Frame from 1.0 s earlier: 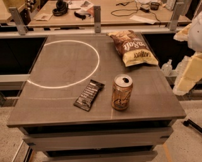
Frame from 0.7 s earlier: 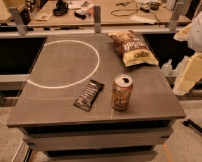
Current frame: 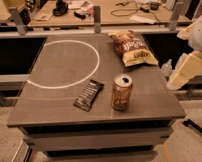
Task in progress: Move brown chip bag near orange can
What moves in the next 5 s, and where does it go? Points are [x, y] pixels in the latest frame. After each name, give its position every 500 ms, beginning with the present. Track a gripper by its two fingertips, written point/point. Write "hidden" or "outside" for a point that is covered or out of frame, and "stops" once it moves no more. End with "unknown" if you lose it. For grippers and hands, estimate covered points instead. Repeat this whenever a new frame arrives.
robot gripper with yellow fingers: [171, 87]/[178, 35] [164, 79]/[181, 32] [155, 72]/[178, 31] [148, 67]/[169, 31] [142, 64]/[161, 32] [135, 63]/[153, 36] [130, 63]/[147, 40] [126, 65]/[142, 42] [124, 65]/[140, 43] [125, 62]/[138, 44] [127, 57]/[137, 45]

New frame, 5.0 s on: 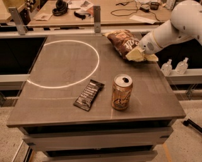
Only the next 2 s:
brown chip bag: [130, 46] [129, 46] [133, 48] [138, 45] [141, 45]
robot gripper with yellow fingers: [127, 57]/[137, 45] [128, 56]/[136, 45] [134, 55]/[142, 43] [145, 52]/[153, 38] [151, 53]/[158, 37]

